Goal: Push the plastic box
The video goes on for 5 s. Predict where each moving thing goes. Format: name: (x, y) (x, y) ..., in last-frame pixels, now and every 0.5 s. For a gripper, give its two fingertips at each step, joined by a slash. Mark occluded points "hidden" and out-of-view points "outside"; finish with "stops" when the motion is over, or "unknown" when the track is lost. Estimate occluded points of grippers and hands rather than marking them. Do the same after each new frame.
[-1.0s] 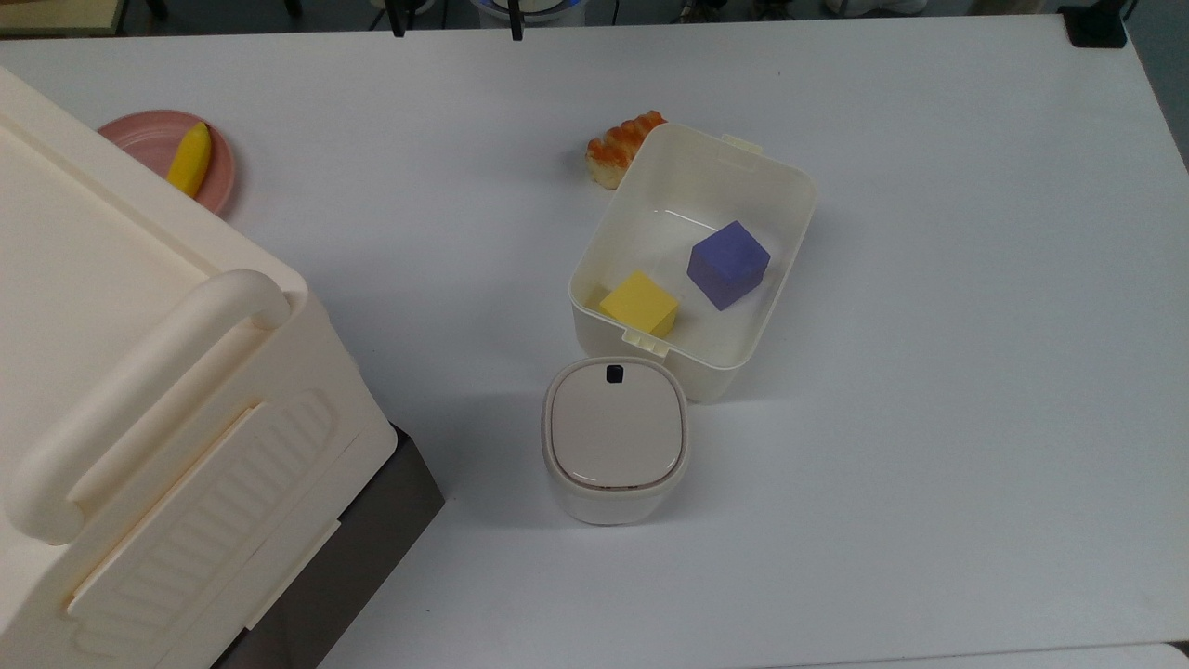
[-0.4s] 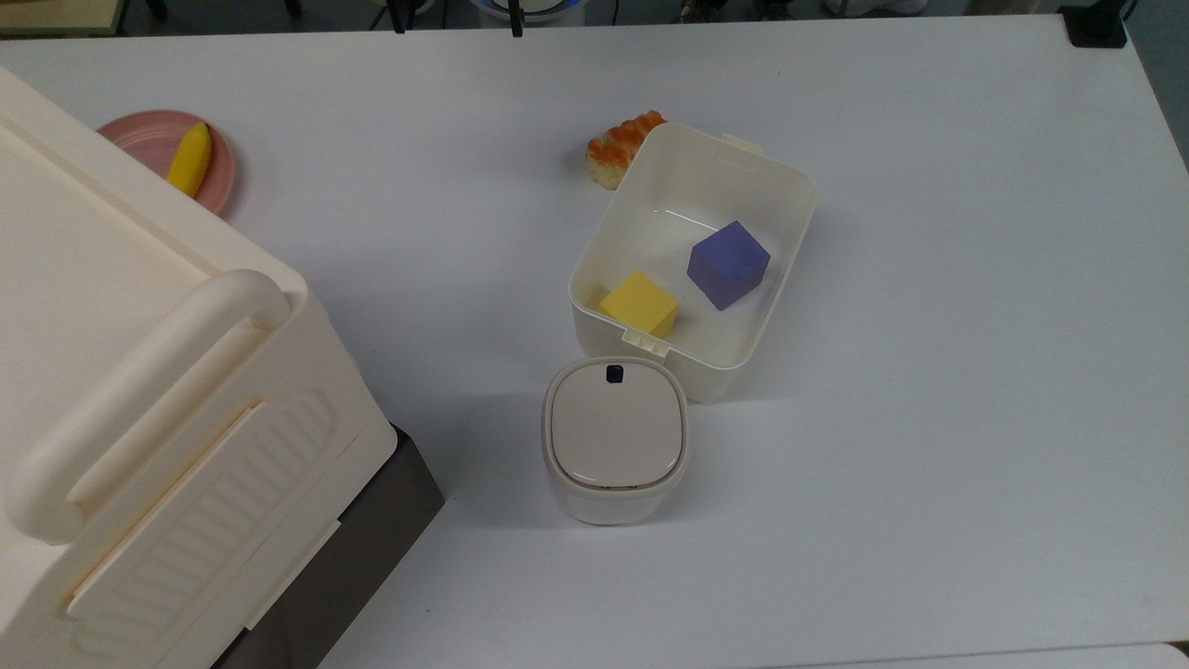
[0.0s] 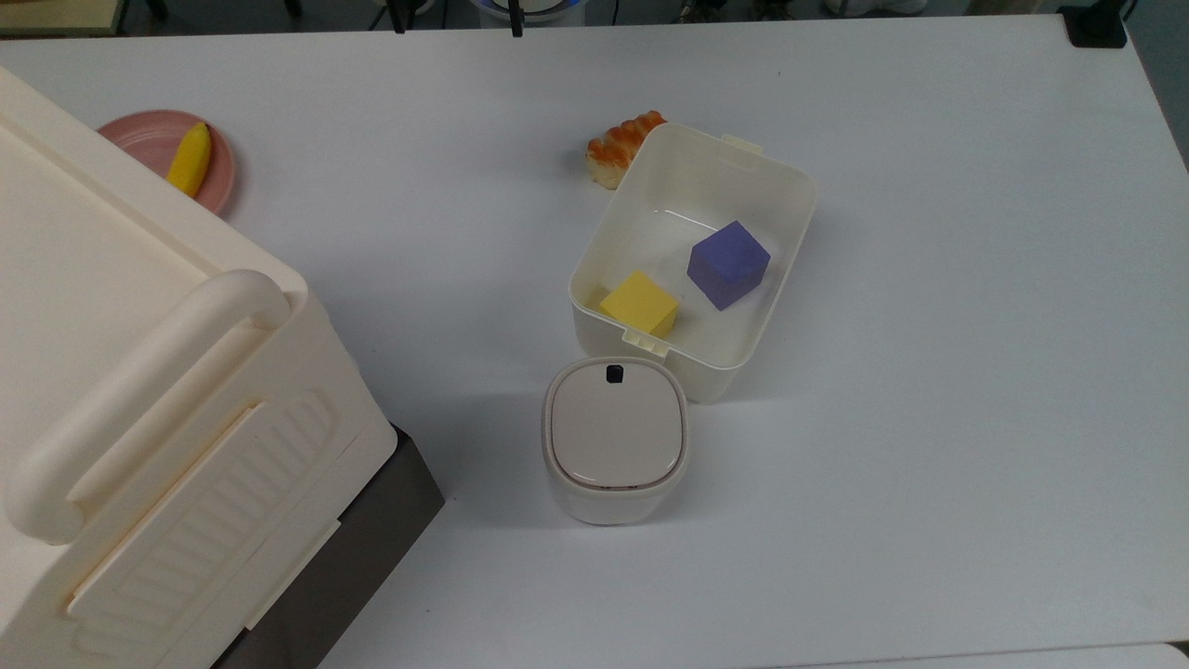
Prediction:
translucent white plastic box: (691, 260) (691, 260) (691, 260) (691, 260) (691, 260) (691, 260) (691, 260) (691, 260) (691, 260) (698, 266) (738, 285)
yellow cube: (639, 305) (639, 305) (639, 305) (639, 305) (639, 305) (639, 305) (639, 305) (639, 305) (639, 305) (643, 307) (679, 322)
purple cube: (728, 264) (728, 264) (728, 264) (728, 264) (728, 264) (728, 264) (728, 264) (728, 264) (729, 264) (736, 269) (774, 287)
robot gripper: (399, 32)/(517, 35) (399, 32)/(517, 35) (400, 33)/(517, 35) (416, 52)/(529, 33) (442, 93)/(521, 35) (470, 133)/(520, 57) (498, 202)/(559, 120) (510, 223)/(580, 140) (538, 248)/(609, 162) (562, 258)/(635, 173) (613, 269)/(682, 181)

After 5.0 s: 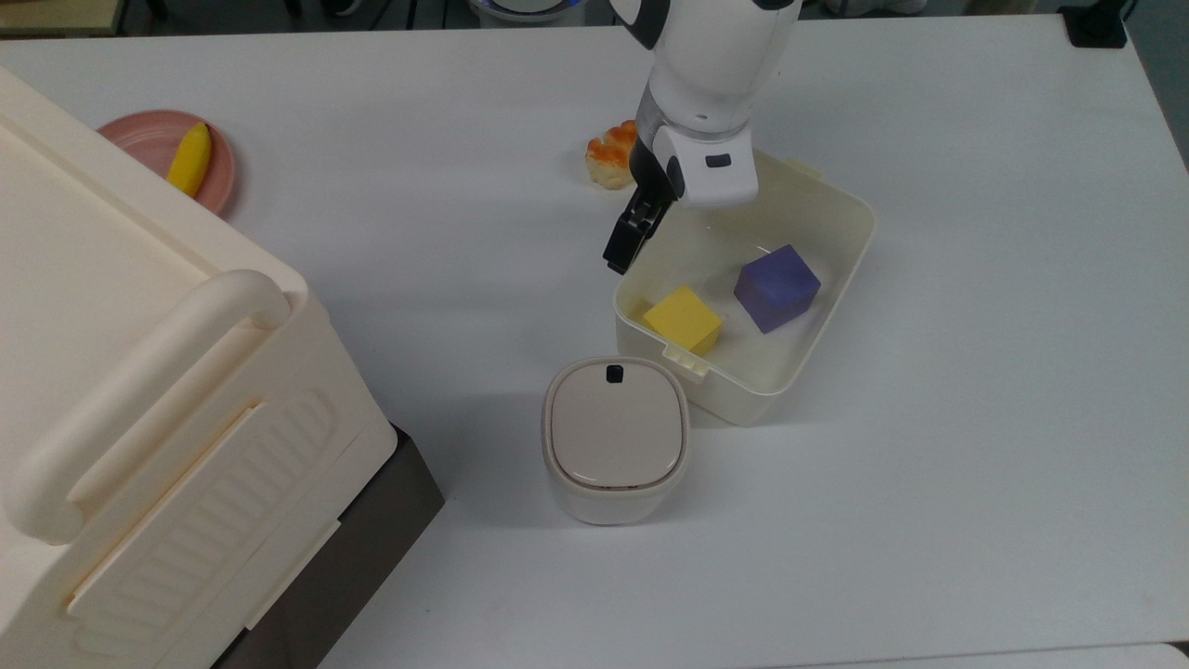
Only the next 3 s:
translucent white plastic box: (741, 286) (771, 300) (788, 307) stops
yellow cube: (682, 323) (712, 339) (726, 346) stops
purple cube: (777, 288) (803, 302) (817, 308) stops
robot gripper: (617, 269)/(686, 182) (645, 290)/(712, 201) (657, 294)/(723, 205) (573, 231)/(638, 177) (462, 82)/(576, 84) (424, 58)/(538, 72) (421, 54)/(535, 68)

